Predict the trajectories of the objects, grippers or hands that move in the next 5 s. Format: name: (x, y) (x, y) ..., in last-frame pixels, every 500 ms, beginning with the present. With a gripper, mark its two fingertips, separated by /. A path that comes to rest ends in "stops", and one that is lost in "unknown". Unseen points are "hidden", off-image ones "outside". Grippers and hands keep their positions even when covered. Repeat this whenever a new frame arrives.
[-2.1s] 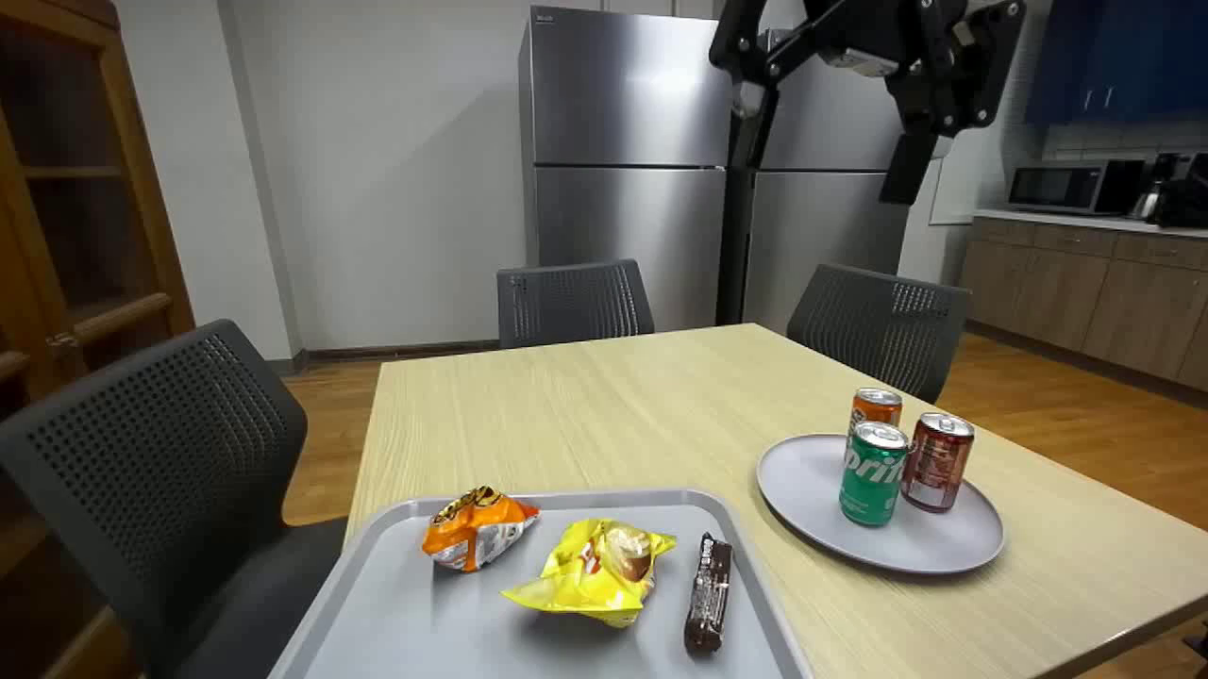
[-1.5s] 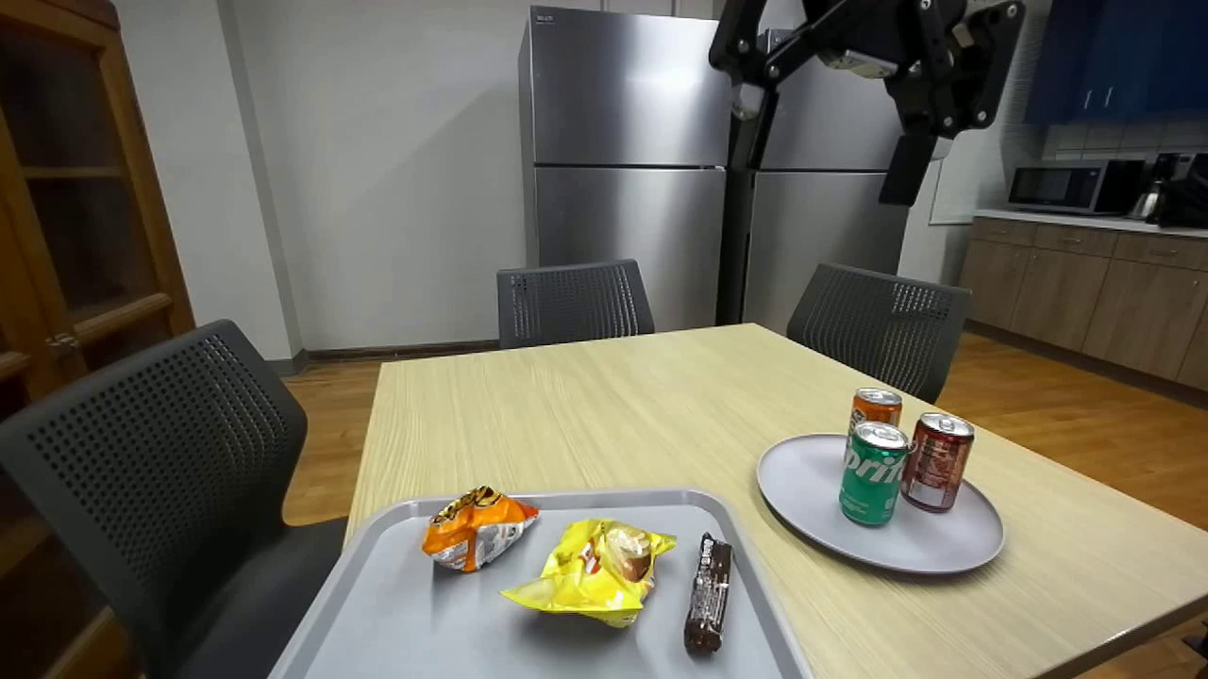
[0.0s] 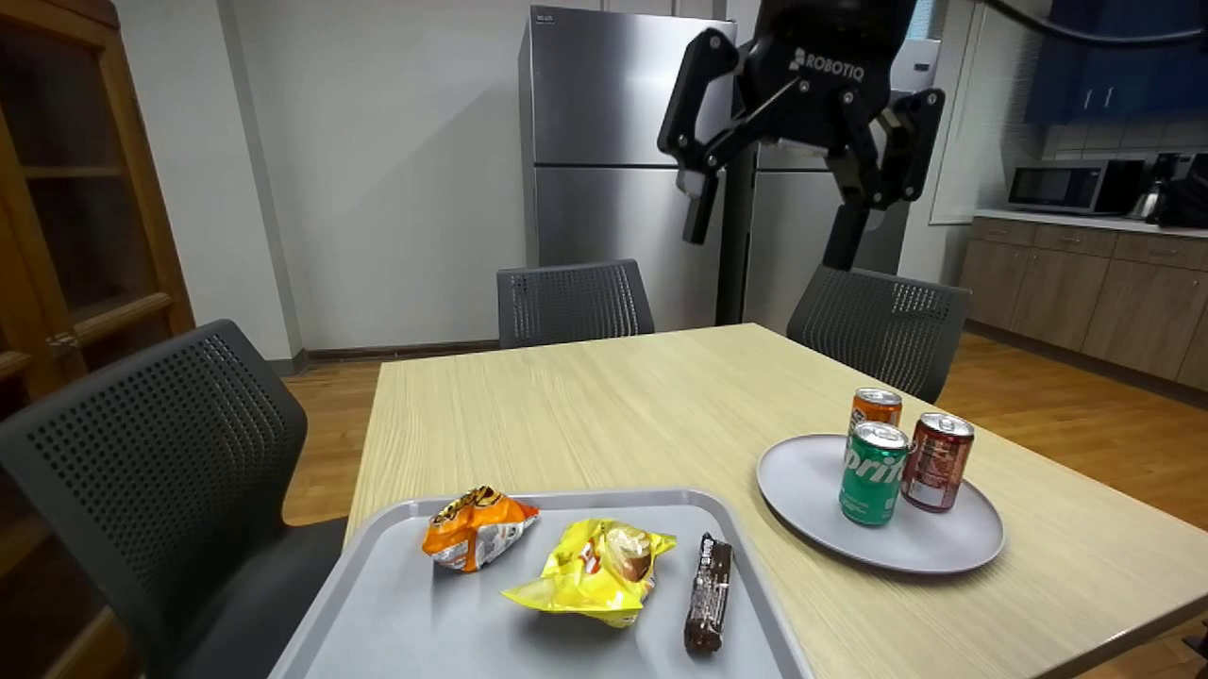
yellow chip bag: (593, 573) (593, 573) (593, 573) (593, 573) (593, 573) (593, 573) (593, 573) (593, 573) (590, 576) (592, 553) (597, 520)
gripper: (827, 265)/(699, 244) (799, 332)/(671, 315) (778, 401)/(648, 388) (742, 459)/(618, 443) (697, 491)/(586, 472) (661, 521)/(561, 501) (637, 553)/(544, 532) (633, 563)/(544, 543) (611, 564)/(571, 555) (593, 558)/(593, 557) (589, 517)/(588, 517)

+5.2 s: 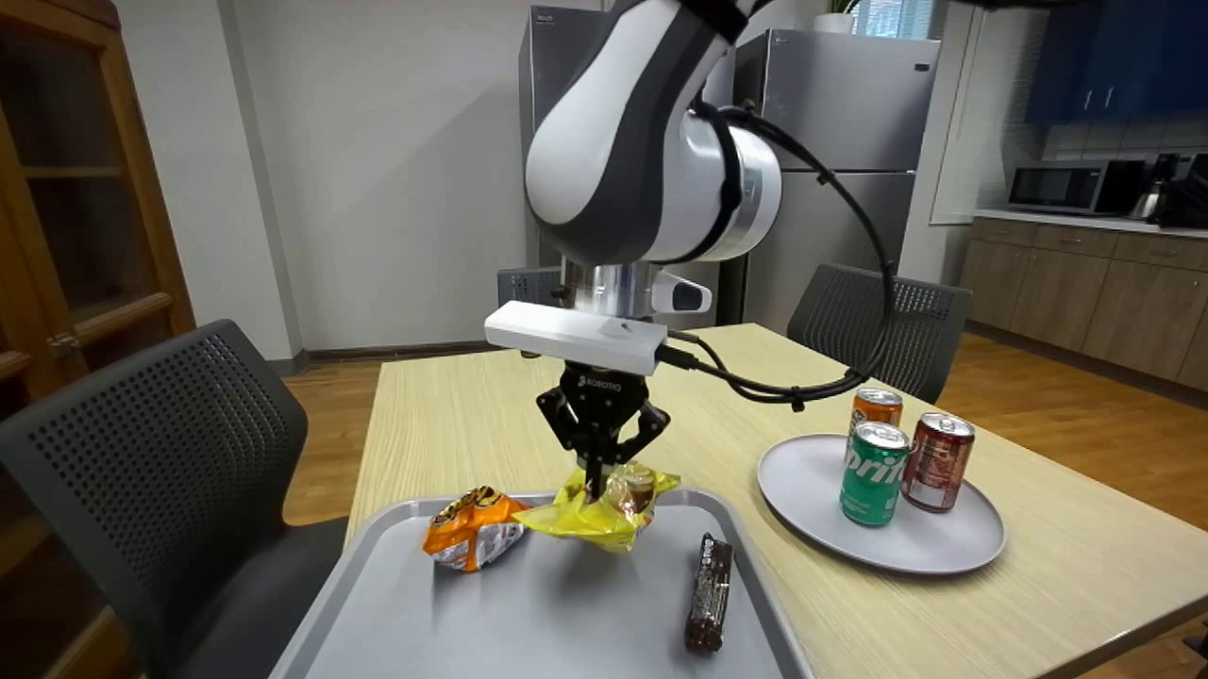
yellow chip bag: (598, 507) (631, 464) (660, 432) (675, 435) (678, 448) (679, 460) stops
gripper: (596, 493)/(595, 493) (633, 440)/(632, 440) (653, 419)/(653, 419) (667, 425)/(666, 425) (673, 437)/(664, 432) (662, 430)/(621, 410) (600, 430)/(539, 402) (547, 455)/(478, 425) (519, 482)/(449, 452) (501, 500)/(435, 471) (492, 506)/(430, 479)

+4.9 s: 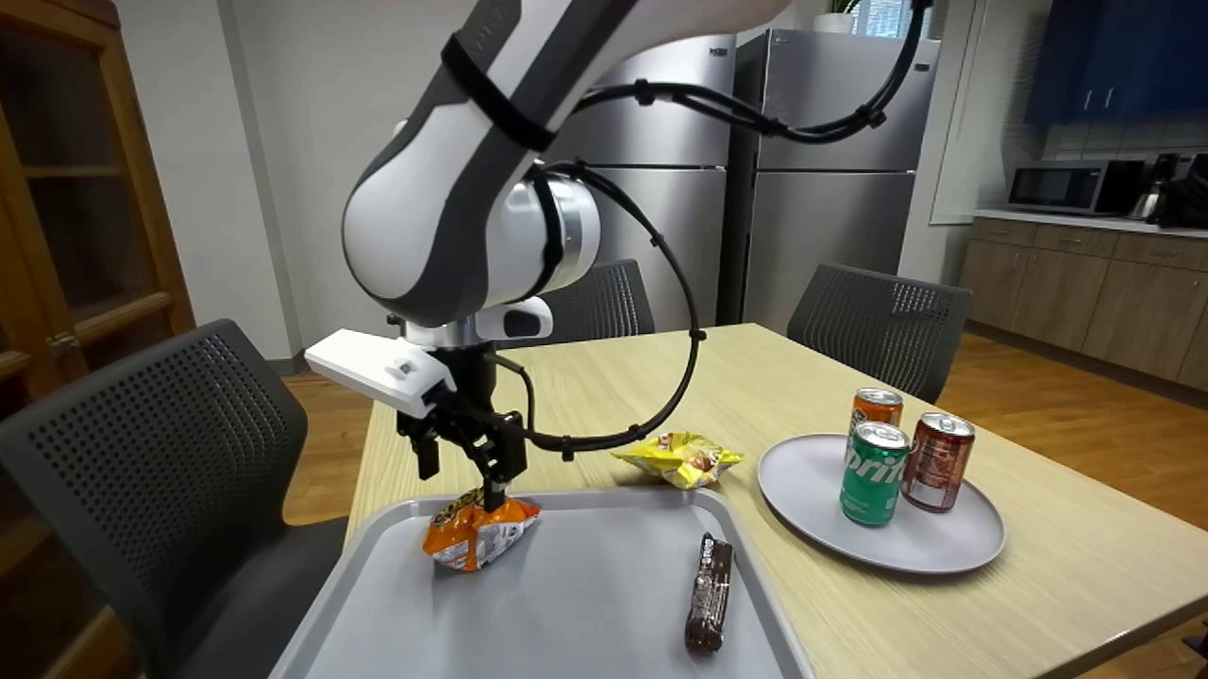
orange chip bag: (478, 528) (472, 526) (461, 510) (450, 493) (468, 442) (511, 419) (542, 421) (558, 432) (565, 444) (568, 456) (568, 456)
gripper: (494, 505)/(430, 478) (471, 508)/(440, 495) (451, 504)/(451, 504) (437, 479)/(437, 478) (454, 425)/(453, 425) (502, 402)/(502, 402) (530, 407)/(530, 407) (549, 420)/(549, 420) (557, 425)/(534, 413) (541, 421)/(491, 396) (554, 442)/(494, 419)

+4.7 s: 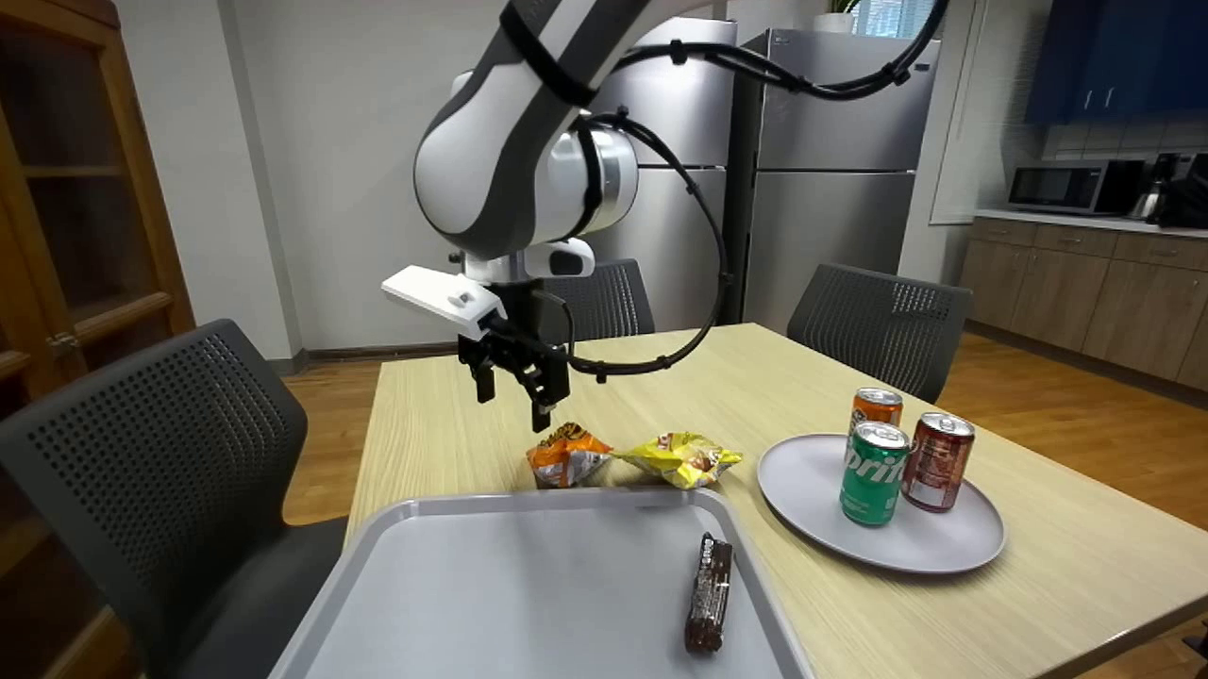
gripper: (541, 427)/(487, 402) (574, 457)/(508, 436) (624, 497)/(545, 479) (680, 539)/(593, 516) (724, 590)/(636, 548) (758, 618)/(670, 567) (770, 617)/(683, 564) (774, 613)/(687, 562) (764, 605)/(679, 557) (755, 607)/(671, 560) (737, 611)/(678, 577)

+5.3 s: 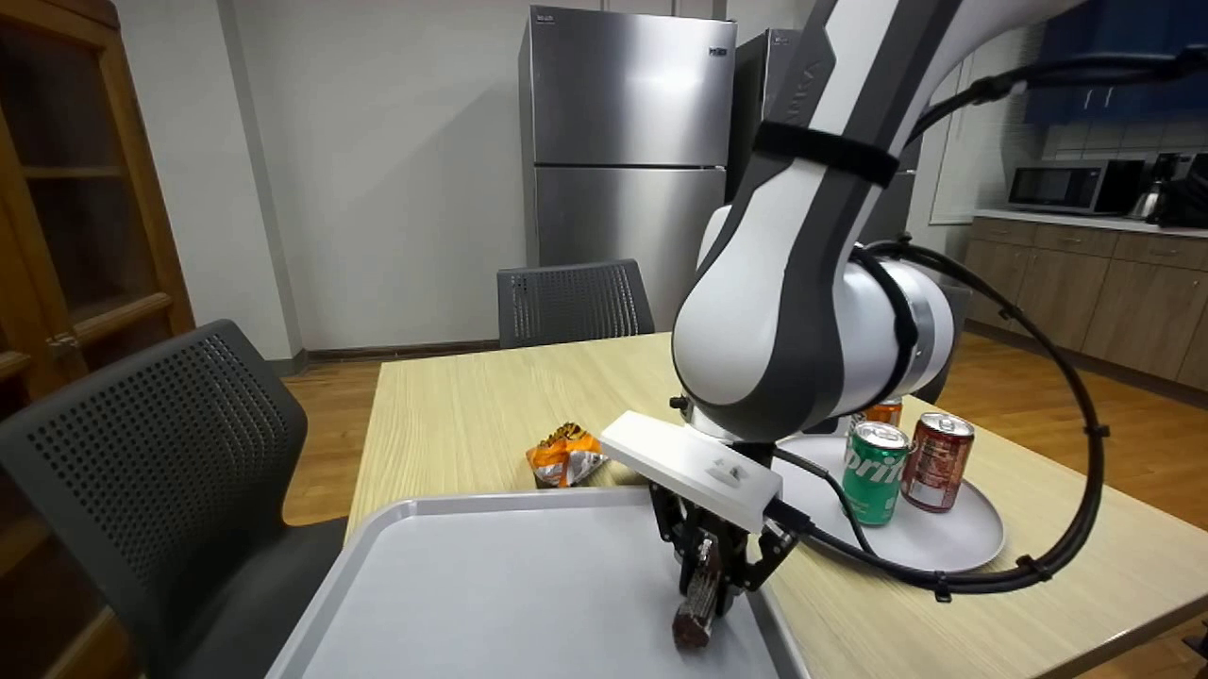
brown snack bar: (702, 594) (671, 575) (625, 543) (599, 508) (582, 475) (578, 461) (586, 464) (621, 480) (686, 506) (777, 533) (833, 552)
gripper: (723, 607)/(689, 587) (689, 589)/(674, 581) (641, 549)/(627, 542) (599, 493)/(586, 487) (590, 470)/(577, 465) (595, 460)/(582, 456) (598, 461)/(585, 457) (628, 476)/(614, 473) (697, 500)/(681, 497) (786, 528)/(769, 524) (843, 545)/(825, 542)

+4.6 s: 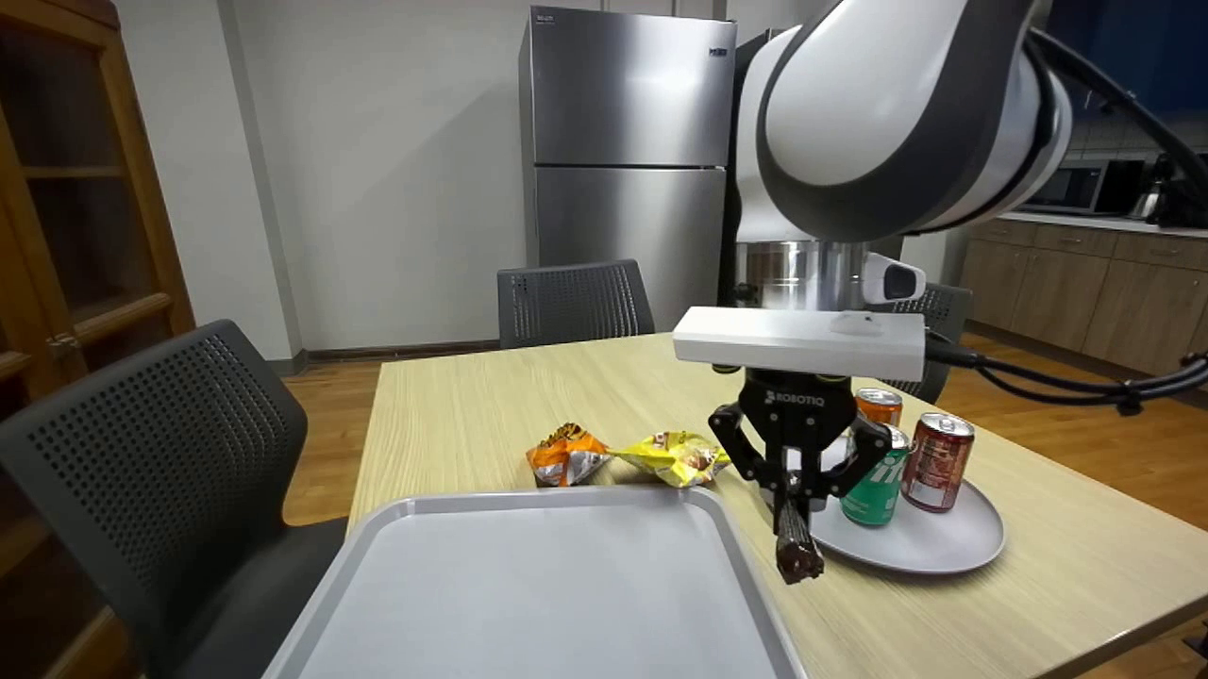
brown snack bar: (795, 538) (842, 555) (872, 593) (878, 624) (866, 643) (856, 638) stops
gripper: (800, 532)/(782, 529) (848, 550)/(830, 547) (873, 584)/(855, 583) (882, 615)/(864, 613) (871, 637)/(853, 636) (888, 638)/(822, 633) (893, 595)/(781, 582) (874, 558)/(766, 540) (891, 546)/(783, 526) (907, 524)/(804, 502) (924, 502)/(825, 479)

